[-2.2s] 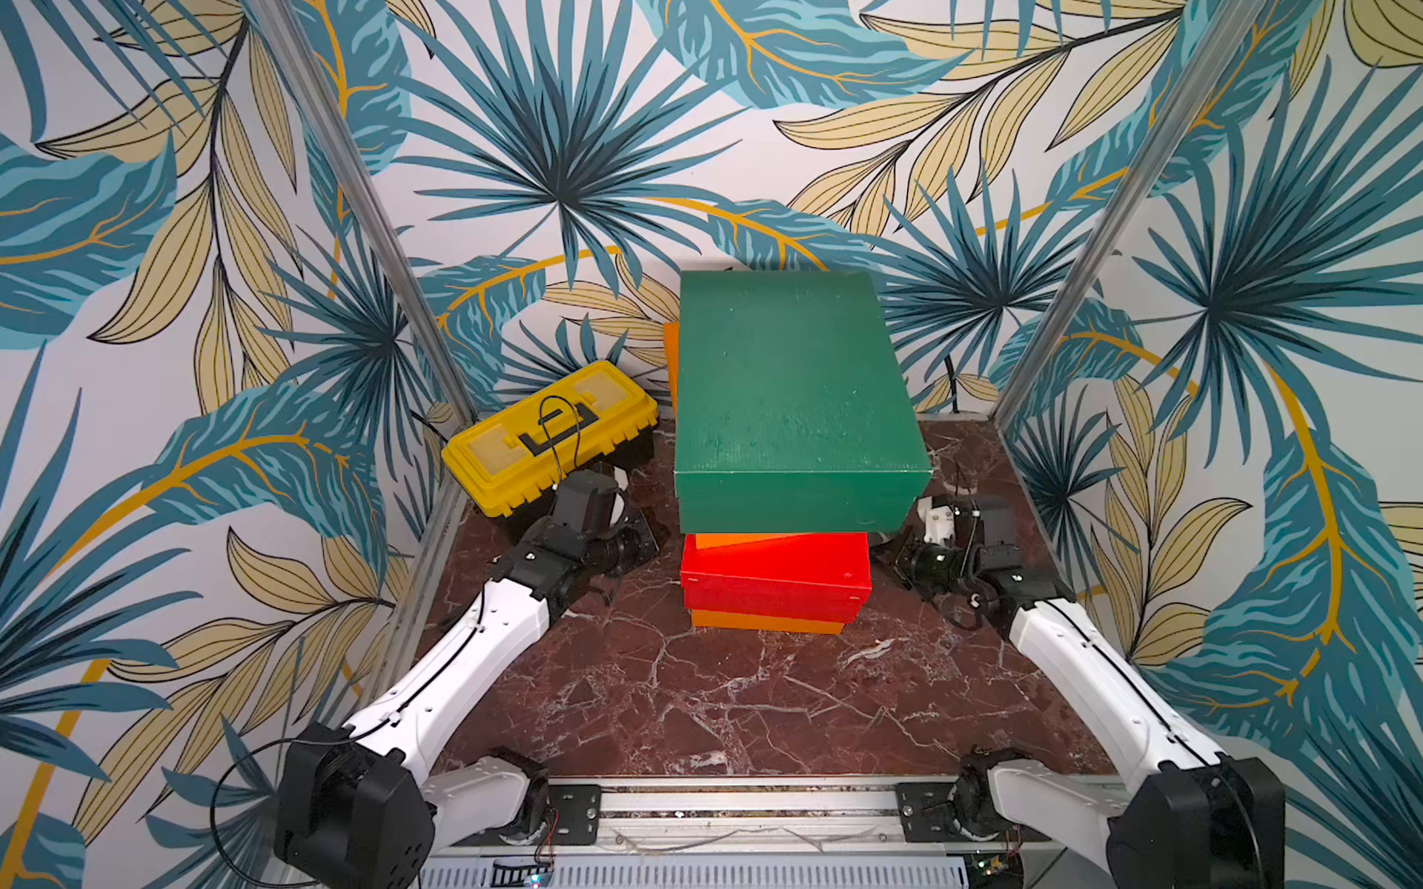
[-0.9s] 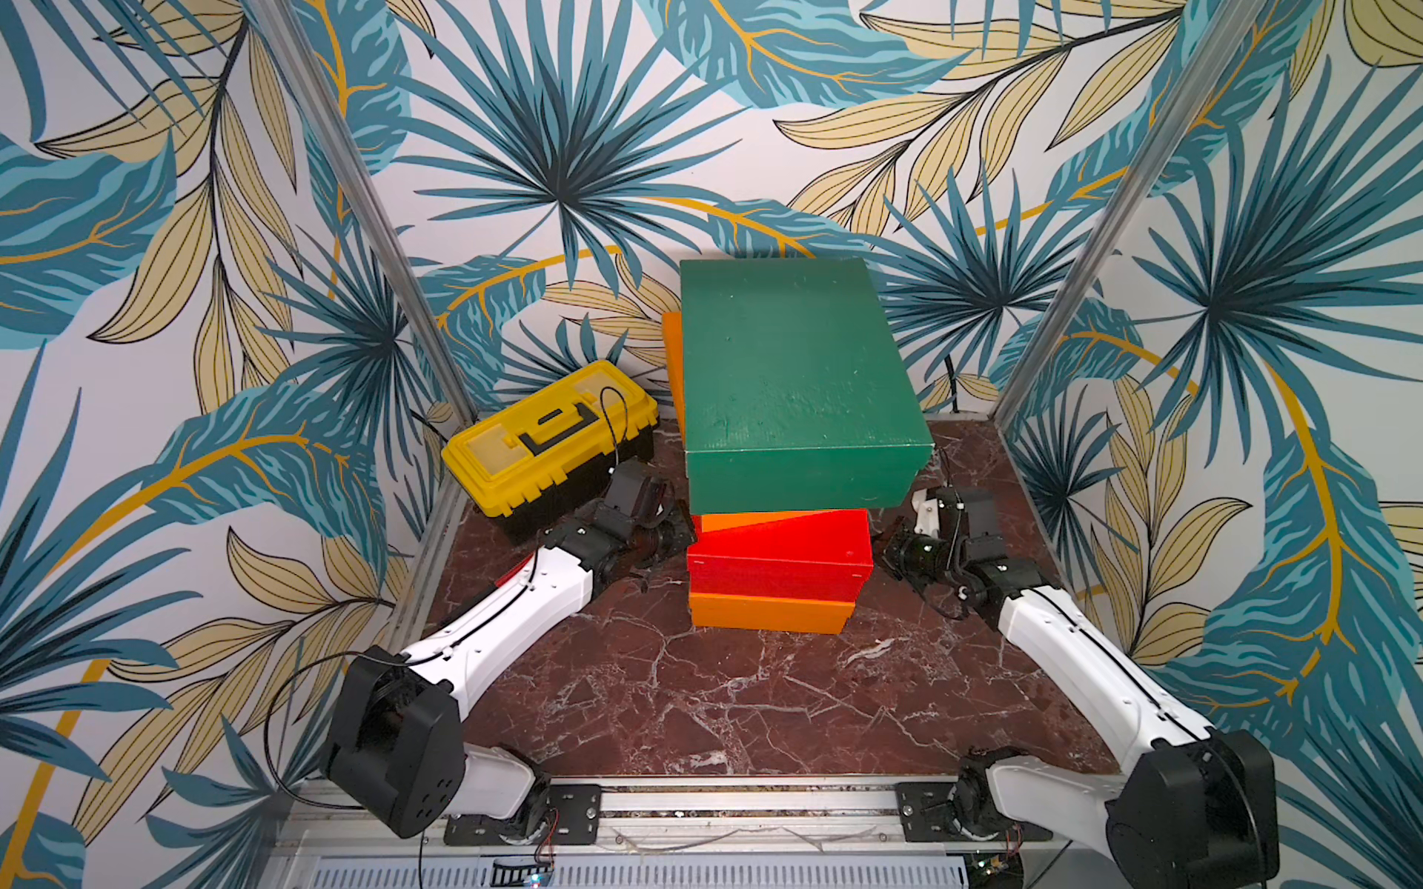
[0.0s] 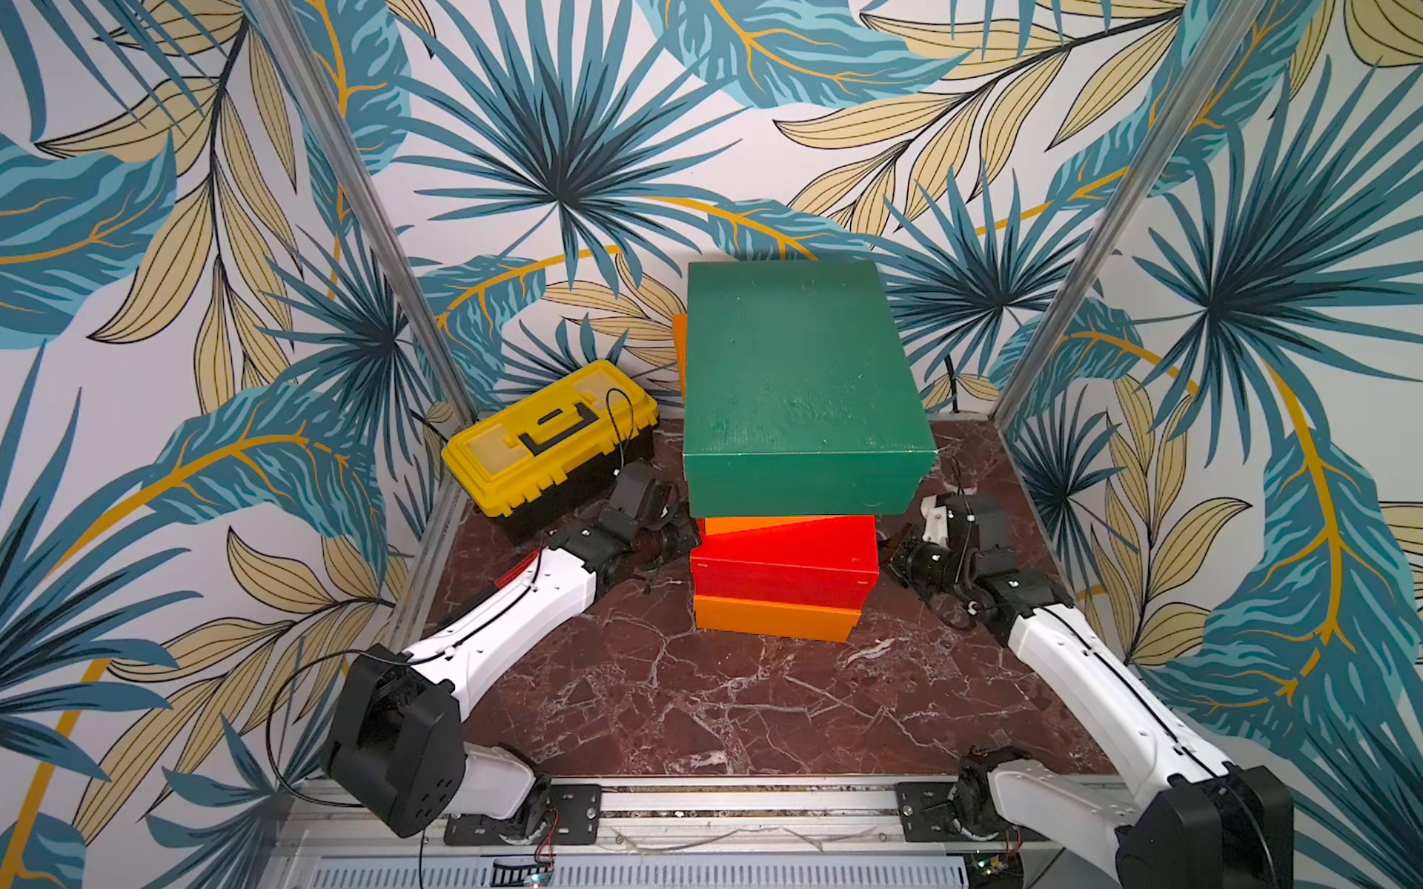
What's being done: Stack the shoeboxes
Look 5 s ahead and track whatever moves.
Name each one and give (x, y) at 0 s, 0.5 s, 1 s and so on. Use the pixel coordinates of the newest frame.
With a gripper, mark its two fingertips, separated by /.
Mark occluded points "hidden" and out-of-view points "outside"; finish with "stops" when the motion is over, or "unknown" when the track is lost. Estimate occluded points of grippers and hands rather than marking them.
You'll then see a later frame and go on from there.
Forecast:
robot's left gripper: (697, 533)/(698, 532) (701, 534)/(701, 534) (702, 535)/(702, 534) (703, 538)/(703, 538) (699, 541)/(700, 541) (696, 540)/(700, 539) (694, 540)/(699, 539) (698, 534)/(699, 534) (692, 527)/(693, 526) (658, 517)/(659, 516) (666, 492)/(667, 492)
robot's right gripper: (866, 546)/(867, 547) (869, 559)/(869, 559) (872, 557)/(872, 557) (873, 538)/(874, 538) (869, 550)/(869, 550) (869, 549)/(869, 549) (869, 549)/(869, 549) (869, 549)/(869, 549) (865, 551)/(865, 551) (873, 558)/(873, 558) (895, 477)/(896, 477)

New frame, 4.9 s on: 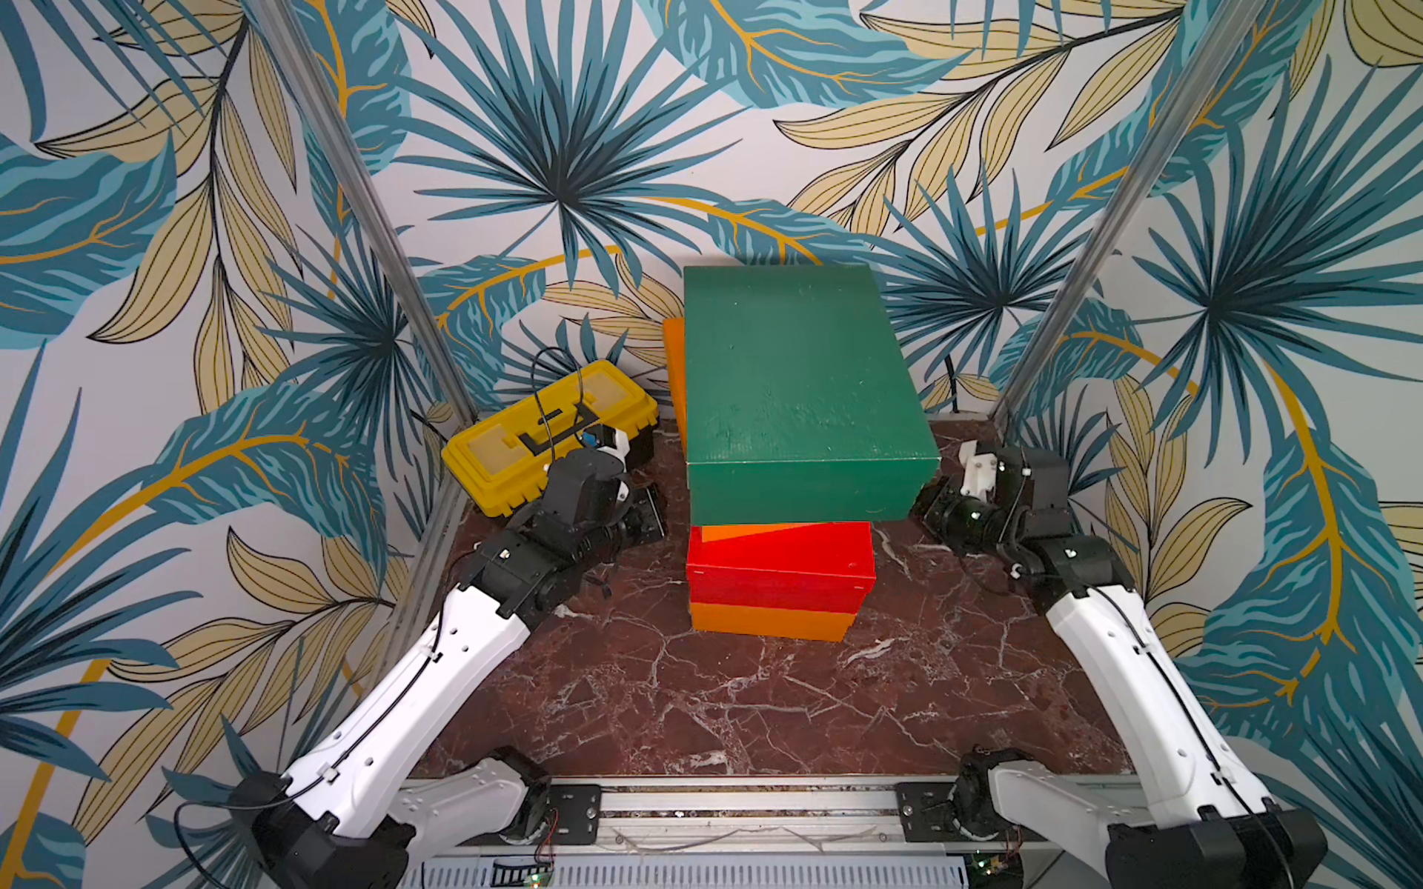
green shoebox: (794, 387) (794, 387) (792, 391) (792, 391) (796, 393) (801, 411) (802, 420) stops
large orange shoebox: (767, 429) (767, 429) (769, 431) (769, 431) (774, 433) (778, 446) stops
robot's left gripper: (663, 500)/(664, 500) (683, 480)/(684, 480) (680, 482)/(681, 482) (668, 480)/(668, 480) (685, 481)/(686, 480) (687, 511)/(688, 511) (685, 513)/(685, 513) (684, 517)/(684, 517) (688, 519)/(689, 518) (687, 523)/(690, 522) (665, 512)/(669, 511)
robot's right gripper: (898, 497)/(898, 497) (878, 479)/(878, 479) (873, 529)/(873, 529) (880, 492)/(880, 492) (869, 490)/(869, 491) (878, 524)/(878, 524) (875, 527)/(875, 528) (875, 538)/(875, 538) (879, 542)/(880, 543) (882, 558)/(882, 558) (877, 555)/(877, 556)

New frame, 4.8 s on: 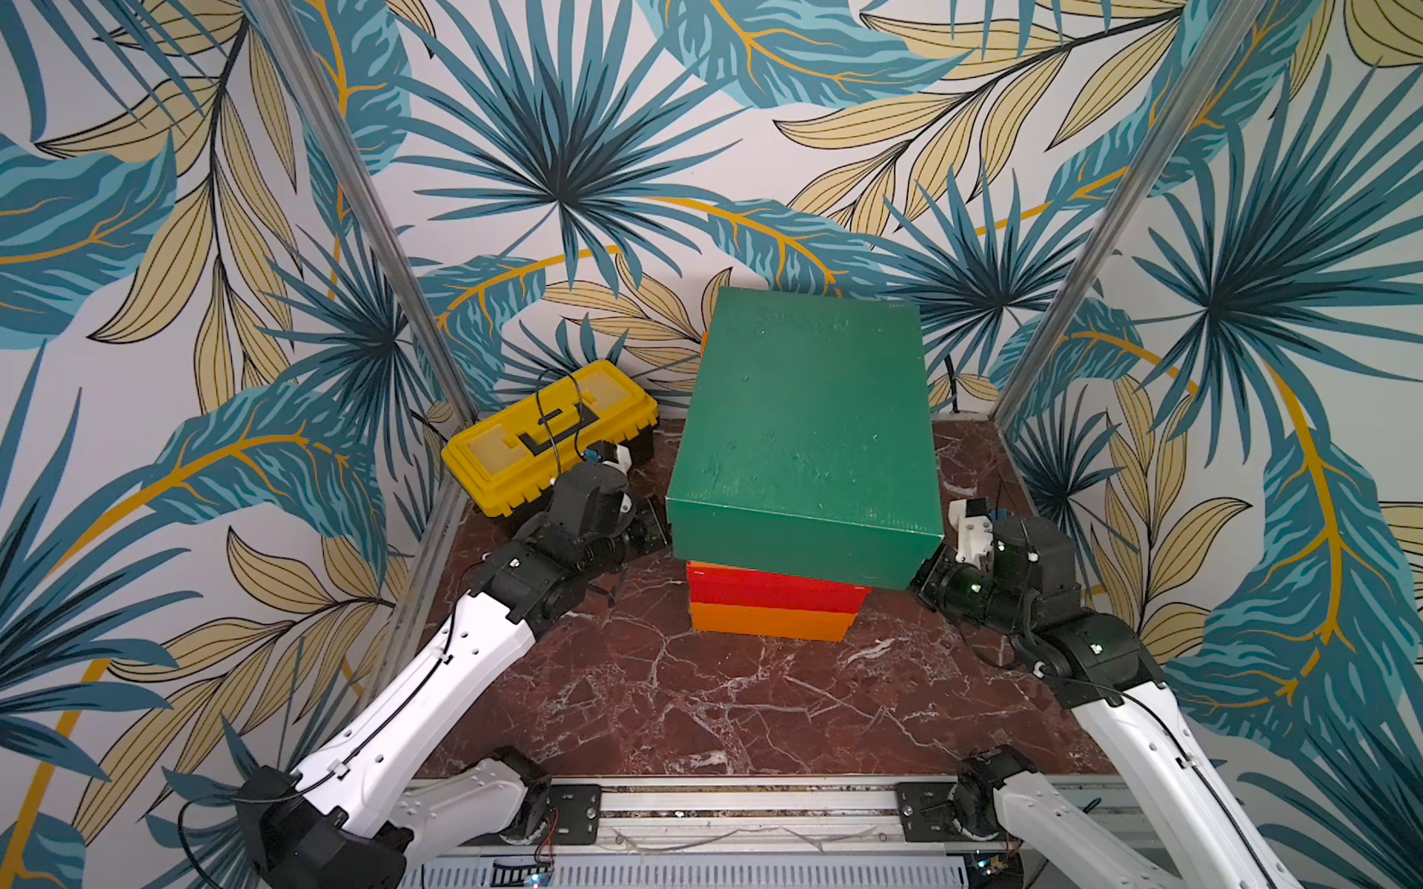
green shoebox: (807, 424) (798, 424) (798, 424) (800, 424) (800, 424) (799, 420) (798, 402) (800, 385) stops
robot's left gripper: (669, 514)/(673, 513) (669, 516)/(672, 515) (681, 523)/(684, 522) (684, 524)/(687, 523) (641, 507)/(645, 506) (664, 443)/(668, 442) (683, 411)/(687, 410) (686, 389)/(690, 388) (682, 396)/(686, 395) stops
robot's right gripper: (883, 558)/(883, 559) (872, 554)/(873, 554) (879, 552)/(879, 553) (879, 552)/(879, 552) (914, 528)/(914, 528) (896, 474)/(896, 474) (897, 444)/(897, 444) (900, 421)/(900, 421) stops

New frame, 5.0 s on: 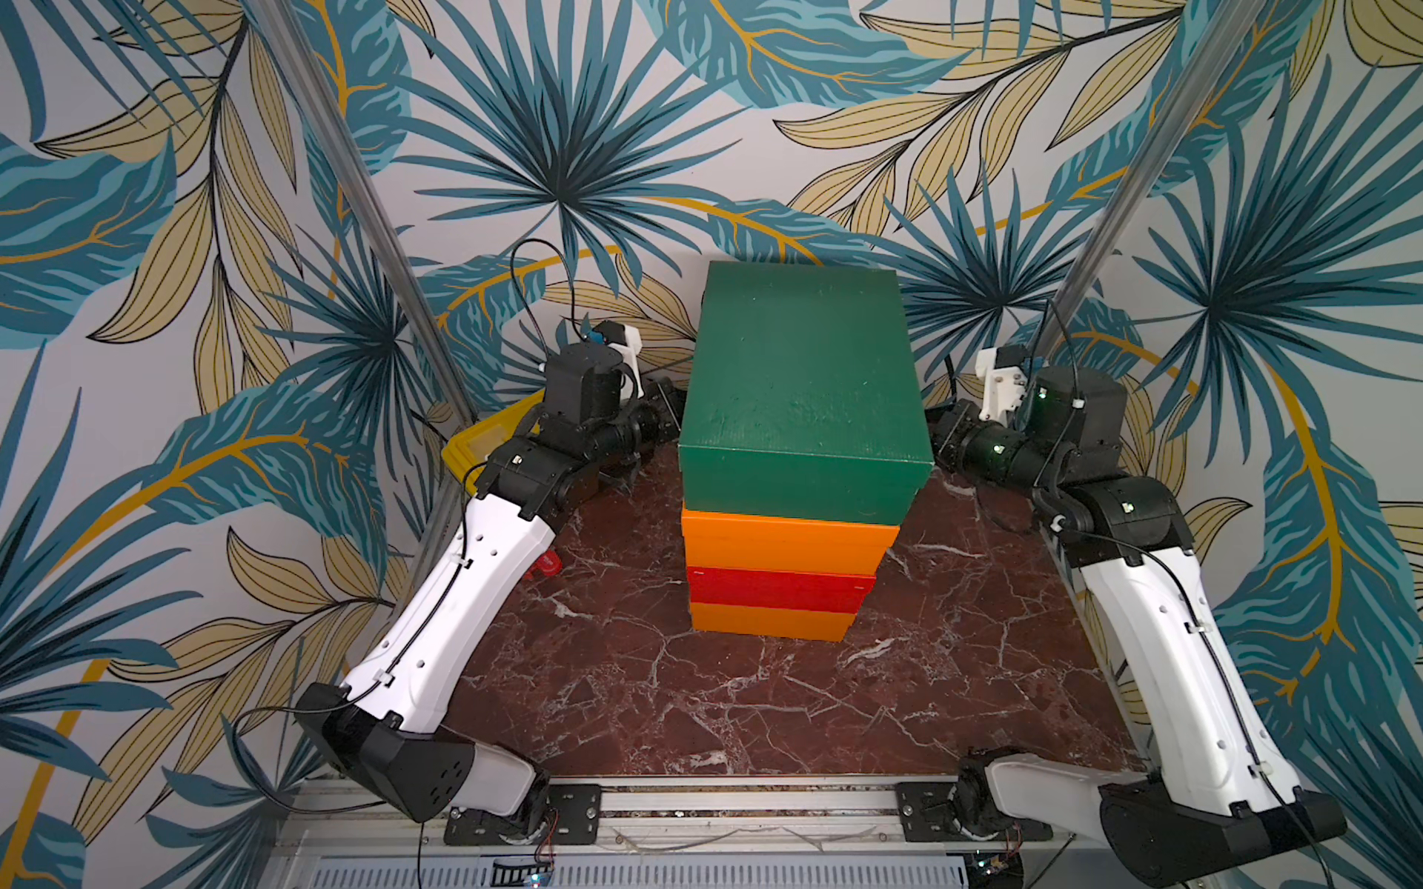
robot's left gripper: (692, 401)/(695, 399) (692, 411)/(697, 409) (666, 402)/(671, 400) (645, 356)/(652, 354) (674, 323)/(682, 320) (694, 311)/(704, 309) (699, 314)/(708, 312) (693, 316)/(702, 314) (633, 300)/(644, 298) (585, 440)/(609, 436) (533, 504)/(598, 489)
robot's right gripper: (899, 419)/(900, 419) (906, 418)/(906, 419) (904, 421)/(904, 422) (897, 424)/(897, 424) (945, 352)/(946, 352) (902, 304)/(902, 304) (895, 316)/(896, 317) (896, 316)/(897, 316) (935, 329)/(935, 330) (970, 488)/(971, 489) (973, 535)/(1042, 556)

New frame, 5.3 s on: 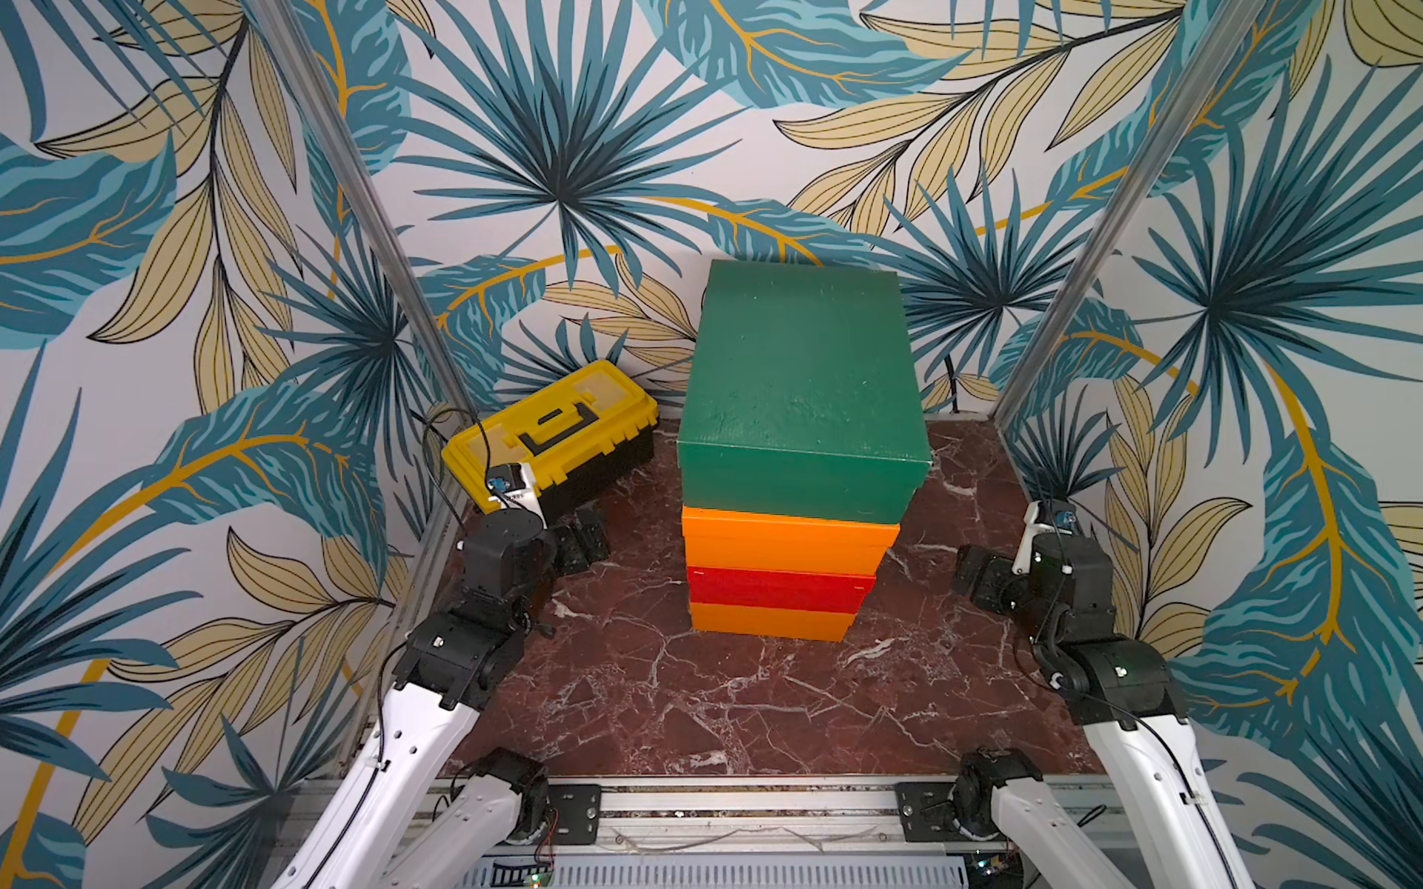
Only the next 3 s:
robot's left gripper: (533, 521)/(597, 505) (547, 522)/(610, 516) (529, 522)/(595, 520) (514, 535)/(577, 529) (520, 543)/(578, 541) (530, 535)/(583, 535) (533, 531)/(586, 532)
robot's right gripper: (962, 548)/(1029, 567) (956, 545)/(1018, 568) (946, 533)/(1006, 553) (934, 523)/(993, 537) (923, 531)/(981, 542) stops

